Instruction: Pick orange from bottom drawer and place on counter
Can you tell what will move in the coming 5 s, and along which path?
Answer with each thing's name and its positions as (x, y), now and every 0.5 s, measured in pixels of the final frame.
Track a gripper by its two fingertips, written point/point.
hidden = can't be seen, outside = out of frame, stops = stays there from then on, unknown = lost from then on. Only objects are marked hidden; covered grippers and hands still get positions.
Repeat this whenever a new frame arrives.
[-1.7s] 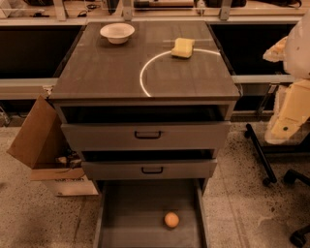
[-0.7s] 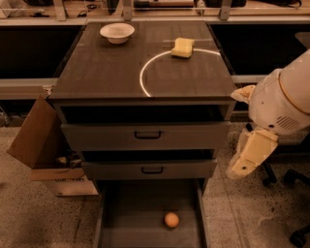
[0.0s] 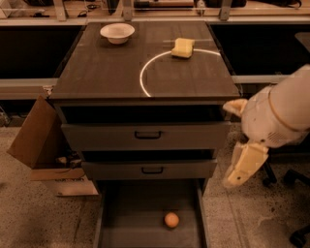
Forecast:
robot gripper: (224, 107)/(227, 185) (210, 134)/(218, 206) (205, 147)/(214, 214) (203, 156)/(213, 220) (200, 172)/(211, 231) (198, 183)/(209, 238) (197, 186)/(207, 240) (197, 189)/(205, 241) (197, 194)/(204, 242) (195, 195)/(201, 242) (192, 193)/(197, 239)

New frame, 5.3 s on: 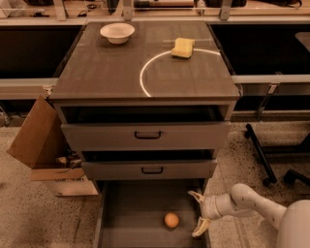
orange: (171, 220) (171, 220) (171, 220) (171, 220) (171, 220) (171, 220) (171, 220) (171, 220) (171, 220) (177, 217) (190, 208)
robot gripper: (188, 192)/(193, 235) (186, 191)/(190, 232) (181, 192)/(185, 232) (178, 193)/(182, 233) (175, 196)/(179, 235) (172, 198)/(176, 237) (171, 200)/(174, 239) (169, 205)/(171, 235) (167, 212)/(168, 230) (172, 209)/(174, 226) (183, 200)/(187, 218)

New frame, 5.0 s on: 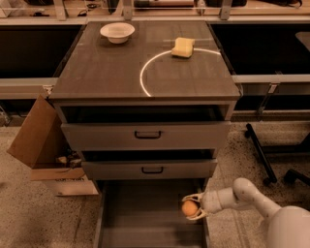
orange: (190, 208) (193, 205) (195, 198) (197, 188) (199, 179) (200, 176) (203, 167) (207, 154) (206, 150) (213, 126) (217, 112)
robot gripper: (183, 200)/(187, 218) (186, 198)/(191, 216) (188, 190)/(194, 209) (188, 180)/(195, 200) (189, 170)/(196, 191) (190, 167)/(197, 188) (194, 157)/(201, 180) (196, 145)/(205, 168) (195, 140)/(203, 163) (201, 116)/(209, 140) (205, 100)/(212, 125)

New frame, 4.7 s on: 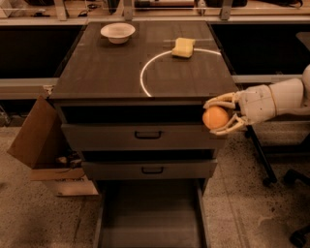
orange: (216, 118) (217, 109) (222, 94) (228, 78) (226, 64) (219, 55) (208, 53) (191, 54) (182, 58) (175, 61) (169, 64)
robot gripper: (204, 107)/(211, 132) (206, 97)/(212, 122) (211, 82)/(215, 107) (219, 65)/(219, 90) (218, 52)/(217, 75) (212, 44)/(210, 64) (202, 41)/(199, 62) (185, 43)/(182, 63) (177, 47)/(173, 66) (171, 51)/(166, 68) (165, 54)/(159, 71)

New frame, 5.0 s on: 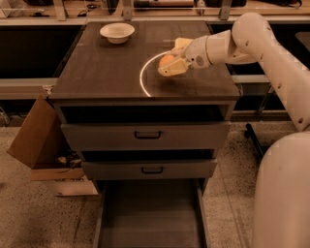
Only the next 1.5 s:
robot gripper: (165, 54)/(159, 71) (164, 56)/(157, 72) (165, 56)/(158, 72) (179, 47)/(162, 77)

